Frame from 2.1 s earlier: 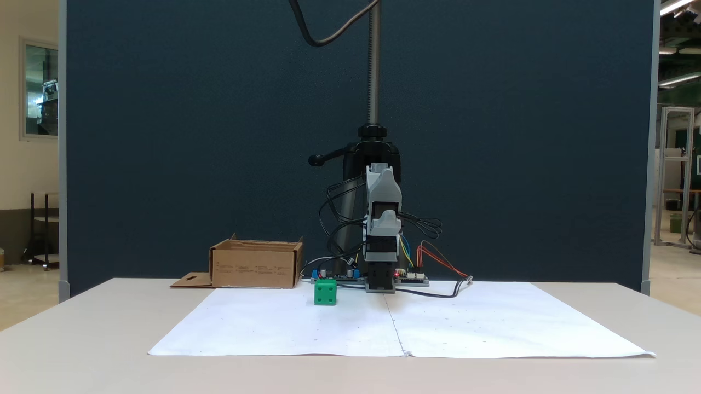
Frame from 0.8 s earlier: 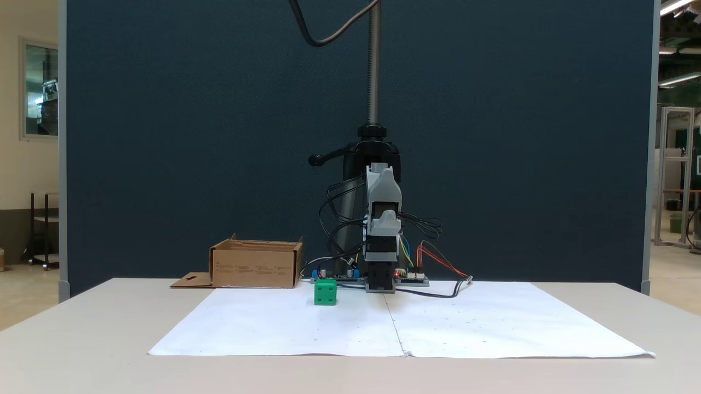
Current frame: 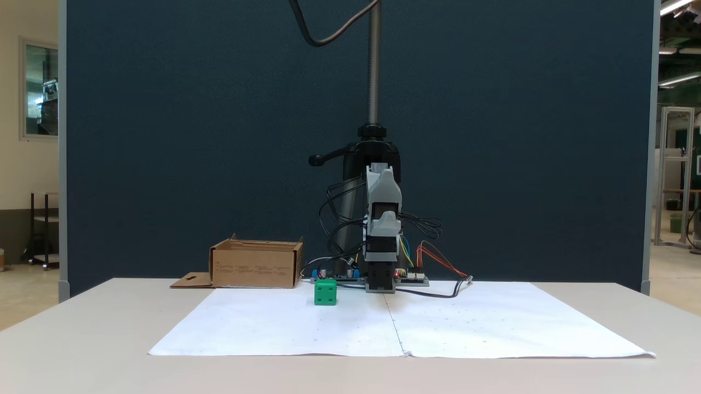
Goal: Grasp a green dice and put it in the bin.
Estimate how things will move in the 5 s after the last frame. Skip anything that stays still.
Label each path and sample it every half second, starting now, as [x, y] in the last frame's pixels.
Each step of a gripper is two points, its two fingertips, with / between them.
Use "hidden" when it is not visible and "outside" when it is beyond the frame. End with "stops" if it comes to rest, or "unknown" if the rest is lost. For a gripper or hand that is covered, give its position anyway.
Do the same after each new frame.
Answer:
grey robot gripper: [389, 170]/[389, 213] [385, 195]/[385, 242] [387, 224]/[386, 236] [387, 227]/[386, 230] [375, 235]/[376, 236] [362, 244]/[365, 244] [346, 247]/[353, 246] [334, 245]/[344, 244] [335, 246]/[343, 245] [335, 255]/[342, 253] [334, 263]/[341, 261]

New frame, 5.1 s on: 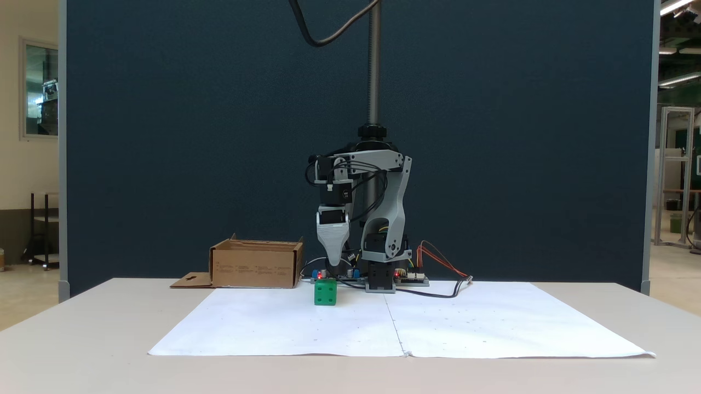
grey robot gripper: [334, 265]/[341, 263] [333, 265]/[342, 263] [330, 267]/[339, 265] [326, 270]/[335, 268] [325, 274]/[334, 271] [325, 278]/[335, 275] [325, 287]/[335, 283] [322, 290]/[332, 288] [321, 295]/[332, 292] [319, 300]/[332, 296] [319, 304]/[332, 298]

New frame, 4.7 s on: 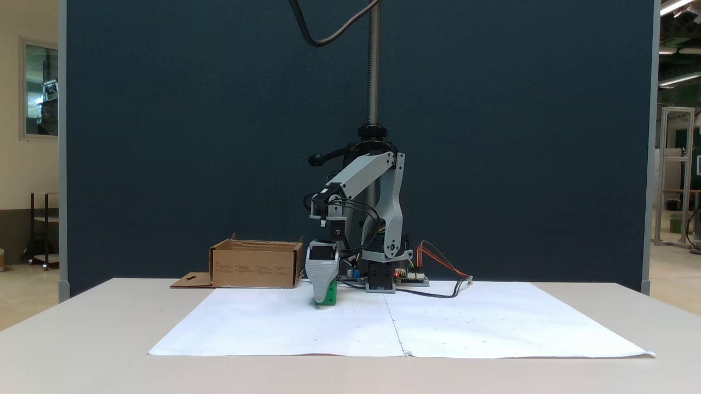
green dice: [325, 292] [325, 292] [326, 291] [298, 247] [256, 213] [245, 227] [253, 234] hidden hidden hidden hidden
grey robot gripper: [319, 302]/[332, 298] [319, 305]/[332, 298] [320, 305]/[332, 298] [282, 254]/[305, 255] [237, 216]/[263, 228] [231, 230]/[254, 239] [237, 238]/[263, 245] [228, 231]/[263, 245] [215, 197]/[242, 229] [253, 190]/[271, 230] [325, 201]/[333, 242]

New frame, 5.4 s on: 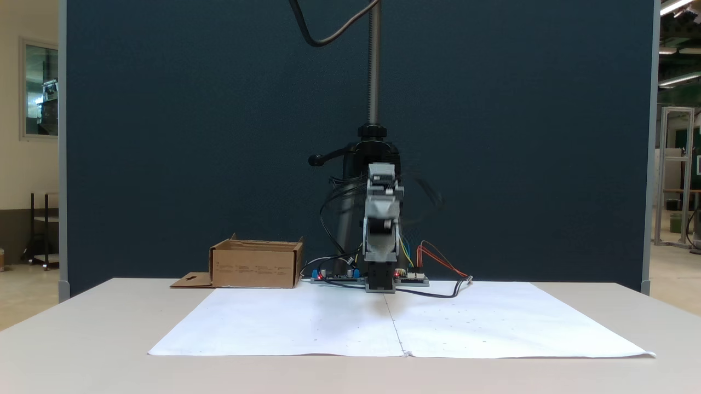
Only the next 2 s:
grey robot gripper: [383, 210]/[382, 252] [384, 220]/[382, 265] [382, 209]/[382, 259] [383, 183]/[383, 230] [386, 172]/[386, 216]

